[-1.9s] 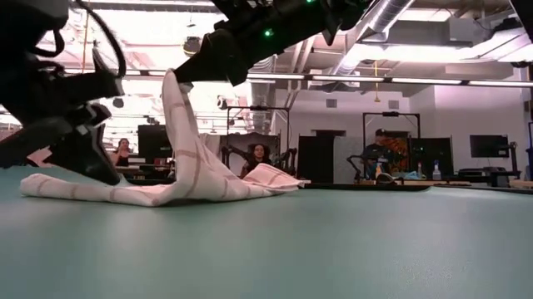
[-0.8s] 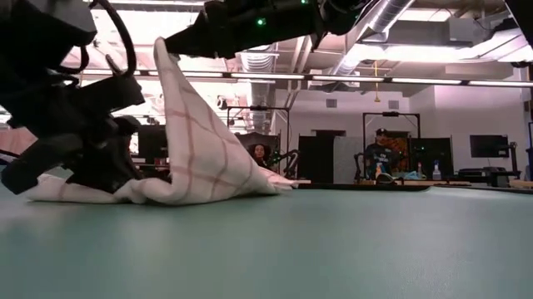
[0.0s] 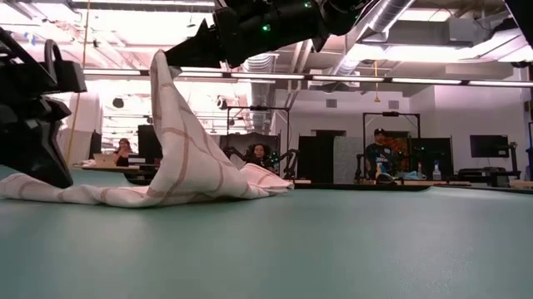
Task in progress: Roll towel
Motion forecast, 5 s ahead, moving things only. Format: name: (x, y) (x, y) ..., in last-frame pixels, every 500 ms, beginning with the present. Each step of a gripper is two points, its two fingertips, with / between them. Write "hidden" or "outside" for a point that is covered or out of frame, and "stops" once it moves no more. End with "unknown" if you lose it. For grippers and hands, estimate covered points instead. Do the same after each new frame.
white towel with red stripes: (171, 162) (169, 165) (169, 163) (169, 163) (176, 164) (179, 166) (178, 167) (178, 167) (177, 156) (163, 167) (154, 169)
robot's left gripper: (68, 185)/(68, 185) (35, 200)/(35, 200) (109, 143)/(109, 143) (151, 171)/(151, 171) (170, 213)/(170, 213) (194, 205)/(194, 205) (104, 153)/(104, 153) (35, 199)/(35, 199) (40, 215)/(40, 215) stops
robot's right gripper: (157, 54)/(157, 54) (160, 63)/(160, 63) (158, 58)/(158, 58) (158, 58)/(158, 58) (168, 58)/(168, 58) (173, 65)/(173, 65) (171, 62)/(171, 62) (171, 63)/(171, 63) (146, 25)/(146, 25) (94, 90)/(94, 90) (67, 96)/(67, 96)

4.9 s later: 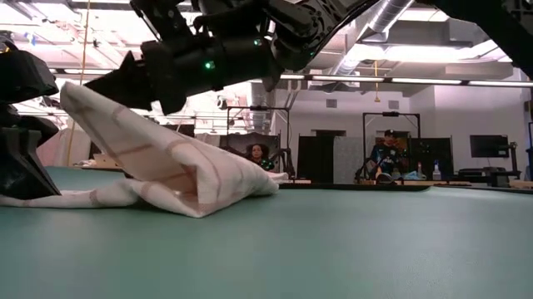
white towel with red stripes: (155, 168) (153, 173) (150, 180) (146, 187) (143, 189) stops
robot's left gripper: (40, 214)/(40, 214) (27, 191)/(27, 191) (40, 164)/(40, 164) (55, 128)/(55, 128) (48, 126)/(48, 126) (42, 135)/(40, 133) (47, 145)/(49, 134) (26, 176)/(31, 174) (22, 180)/(29, 177) (33, 188)/(37, 187) (45, 170)/(45, 170)
robot's right gripper: (63, 91)/(63, 91) (74, 105)/(74, 105) (77, 139)/(78, 138) (66, 147)/(80, 138) (113, 134)/(116, 121) (169, 146)/(167, 138) (171, 150)/(169, 143) stops

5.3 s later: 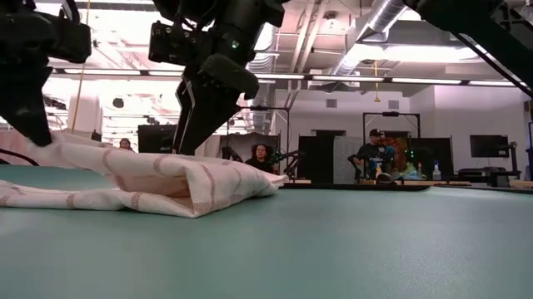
white towel with red stripes: (140, 181) (127, 182) (116, 182) stops
robot's left gripper: (44, 144)/(44, 144) (11, 152)/(11, 152) outside outside outside outside (1, 146)/(1, 146) (0, 146)/(0, 146) outside outside (1, 146)/(1, 146)
robot's right gripper: (175, 152)/(172, 147) (179, 153)/(175, 149) (191, 156)/(186, 153) (255, 180)/(240, 173) (259, 179)/(238, 168) (281, 191)/(262, 179) (272, 125)/(268, 112) (259, 183)/(248, 158) (258, 197)/(247, 171) (258, 193)/(249, 174) (256, 186)/(256, 185)

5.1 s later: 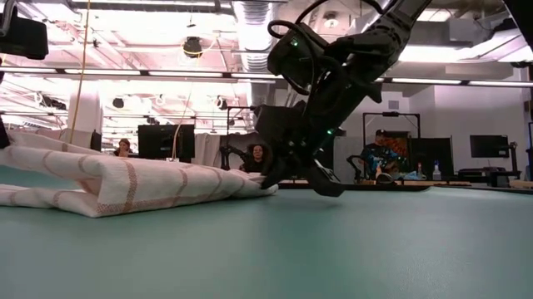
white towel with red stripes: (113, 180) (115, 180) (115, 180) (118, 178) (126, 173) (125, 174) (118, 180) (117, 184) stops
robot's left gripper: (1, 146)/(1, 146) (2, 146)/(2, 146) (5, 145)/(5, 145) (10, 144)/(10, 144) (11, 143)/(11, 143) (0, 147)/(0, 147) outside outside outside outside outside
robot's right gripper: (258, 187)/(256, 185) (266, 195)/(261, 186) (263, 178)/(259, 171) (244, 155)/(244, 154) (204, 103)/(204, 102) (188, 116)/(188, 115) (196, 145)/(197, 144) (196, 147)/(201, 139) (168, 125)/(171, 123) (144, 136)/(145, 135) (134, 146)/(134, 146)

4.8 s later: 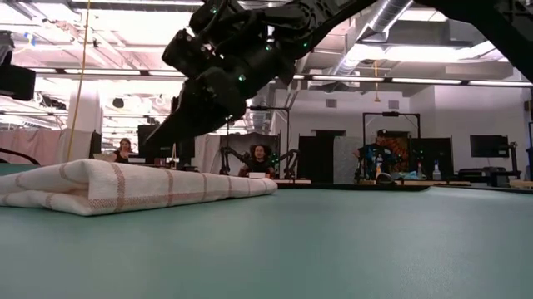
white towel with red stripes: (121, 187) (115, 187) (113, 189) (128, 189) (142, 189) (162, 189) (175, 189) stops
robot's left gripper: outside outside outside outside (3, 215)/(3, 216) (92, 203)/(92, 203) (206, 158)/(206, 158) (73, 93)/(67, 93) (91, 169)/(61, 186) (97, 175)/(77, 189) (82, 188)/(79, 189)
robot's right gripper: (139, 138)/(139, 139) (136, 166)/(135, 165) (139, 199)/(138, 196) (145, 202)/(142, 199) (172, 161)/(163, 162) (253, 72)/(239, 83) (317, 22)/(300, 37) outside outside outside outside

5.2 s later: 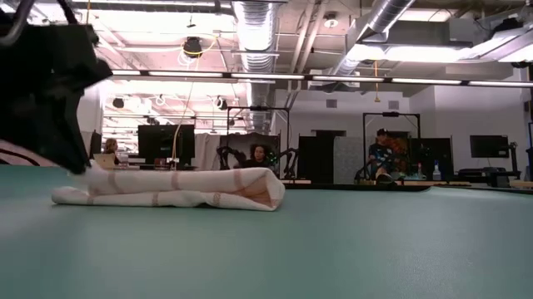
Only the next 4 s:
robot's left gripper: (84, 171)/(84, 171) (63, 182)/(63, 182) (62, 191)/(62, 191) (76, 188)/(76, 188) (89, 185)/(89, 185) (106, 188)/(106, 188) (109, 188)/(109, 188) (113, 186)/(113, 186) (109, 170)/(109, 170)
robot's right gripper: outside outside (292, 69)/(294, 65) (222, 158)/(237, 152) (227, 178)/(244, 171) (229, 164)/(247, 160) (229, 191)/(248, 185) (227, 198)/(245, 192) (244, 204)/(245, 204)

